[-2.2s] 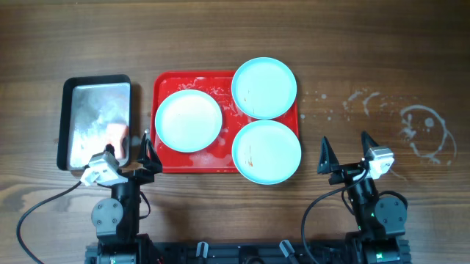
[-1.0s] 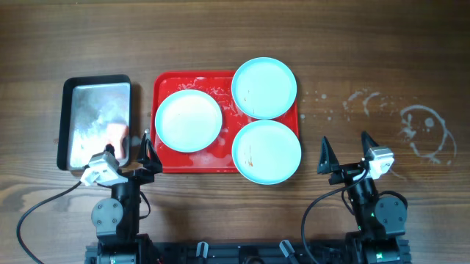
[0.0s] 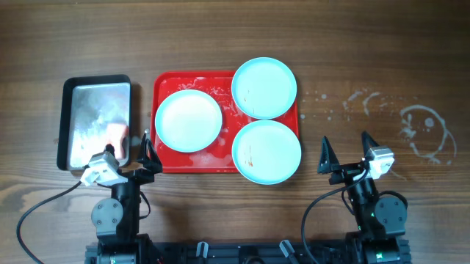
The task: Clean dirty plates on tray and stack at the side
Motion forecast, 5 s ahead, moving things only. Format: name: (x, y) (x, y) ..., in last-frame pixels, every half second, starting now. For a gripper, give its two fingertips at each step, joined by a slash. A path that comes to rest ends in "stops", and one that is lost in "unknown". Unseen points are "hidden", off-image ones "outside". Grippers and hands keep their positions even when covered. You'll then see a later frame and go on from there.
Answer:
robot's left gripper: (112, 145)/(145, 136) (112, 145)/(145, 136) (112, 145)/(145, 136) (112, 145)/(145, 136) (111, 143)/(145, 135) (101, 141)/(138, 132) (97, 139)/(135, 130) (98, 139)/(135, 130) (100, 140)/(137, 131) (104, 139)/(141, 130) (108, 123)/(145, 114)
robot's right gripper: (325, 138)/(362, 133) (325, 138)/(362, 133) (325, 138)/(362, 133) (325, 137)/(363, 132) (326, 137)/(363, 131) (327, 135)/(365, 129) (328, 134)/(367, 128) (329, 132)/(369, 126) (326, 121)/(365, 114) (321, 105)/(360, 97) (320, 103)/(358, 94)

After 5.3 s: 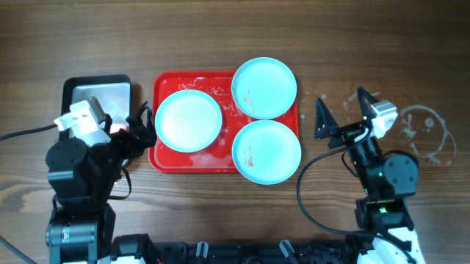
robot's left gripper: (110, 115)/(147, 106) (108, 112)/(145, 103) (108, 112)/(145, 103) (111, 111)/(147, 100) (117, 110)/(153, 99) (110, 96)/(147, 82) (81, 110)/(123, 92) (65, 121)/(101, 99) (87, 135)/(115, 117) (97, 124)/(119, 115) (108, 126)/(122, 122)
robot's right gripper: (319, 100)/(358, 89) (310, 86)/(347, 72) (307, 83)/(343, 69) (300, 71)/(334, 54) (299, 75)/(331, 62) (311, 70)/(348, 61) (291, 73)/(324, 68) (214, 96)/(236, 95) (209, 100)/(231, 98) stops

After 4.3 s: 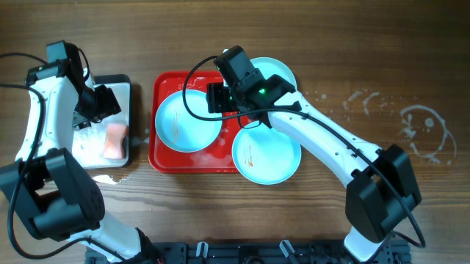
pink and green sponge: (115, 141) (115, 141) (115, 143) hidden hidden (81, 98) (81, 100) (82, 103) (85, 107) (93, 113) (105, 112)
robot's left gripper: (93, 122)/(117, 112) (104, 126)/(121, 120) (117, 128)/(118, 128) (79, 112)/(79, 112) (70, 114)/(73, 111) (69, 82)/(101, 67) (74, 100)/(99, 90) (81, 100)/(89, 97) (88, 103)/(88, 103) (103, 121)/(110, 116) (111, 106)/(126, 102)

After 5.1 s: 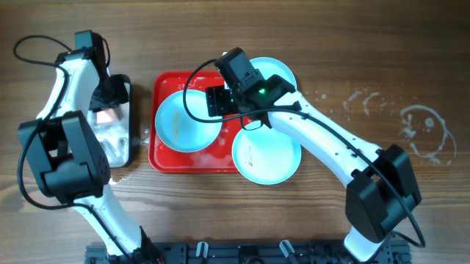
pink and green sponge: (108, 111) (106, 110) (108, 112) (114, 116) (125, 107) (139, 95) (155, 99) (167, 106) (178, 114) (182, 115) (184, 116)
robot's left gripper: (107, 107)/(123, 102) (104, 99)/(117, 95) (113, 108)/(114, 107) (118, 112)/(118, 112) (117, 97)/(117, 97) (142, 93)/(142, 93) (152, 91)/(152, 91) (181, 103)/(181, 103) (182, 111)/(182, 111) (174, 97)/(174, 97) (182, 122)/(182, 122)
robot's right gripper: (209, 102)/(235, 98) (209, 102)/(235, 98) (209, 102)/(235, 98) (208, 102)/(235, 99) (207, 109)/(229, 108) (211, 113)/(224, 113) (216, 117)/(219, 117) (216, 118)/(216, 118) stops

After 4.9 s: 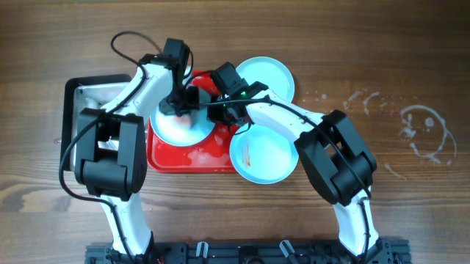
pink and green sponge: (184, 116) (184, 116) (184, 116) (169, 117) (182, 104) (193, 115) (173, 123) (173, 98) (189, 100) (166, 121) (189, 117)
robot's left gripper: (190, 112)/(190, 112) (166, 105)/(166, 105) (198, 94)/(198, 94) (171, 129)/(171, 129) (178, 90)/(178, 90) (208, 111)/(208, 111) (178, 129)/(178, 129) (171, 94)/(171, 94) (204, 96)/(204, 96) (162, 123)/(162, 123) (196, 123)/(196, 123)

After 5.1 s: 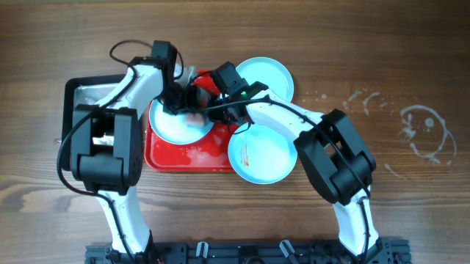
light blue plate: (181, 114) (181, 116) (181, 118) (181, 115) (184, 113) (197, 100) (212, 84) (234, 71) (262, 48) (270, 48) (250, 59)
pink and green sponge: (196, 114) (173, 123) (162, 129) (163, 120) (163, 119) (172, 109) (178, 101) (199, 131) (199, 131) (200, 135) (184, 123)
robot's left gripper: (201, 111)/(201, 111) (171, 102)/(172, 102) (172, 129)/(172, 129) (198, 98)/(198, 98) (163, 124)/(163, 124) (187, 112)/(187, 112) (172, 103)/(172, 103) (160, 97)/(160, 97) (185, 121)/(214, 109) (190, 138)/(210, 128) (183, 137)/(183, 137)
robot's right gripper: (213, 117)/(213, 117) (213, 116)/(213, 116) (213, 117)/(213, 117) (213, 117)/(213, 117) (212, 117)/(213, 117) (214, 114)/(214, 114) (249, 82)/(250, 82) (264, 76)/(264, 76) (311, 52)/(312, 52) (311, 56)/(312, 56) (305, 59)/(305, 59)

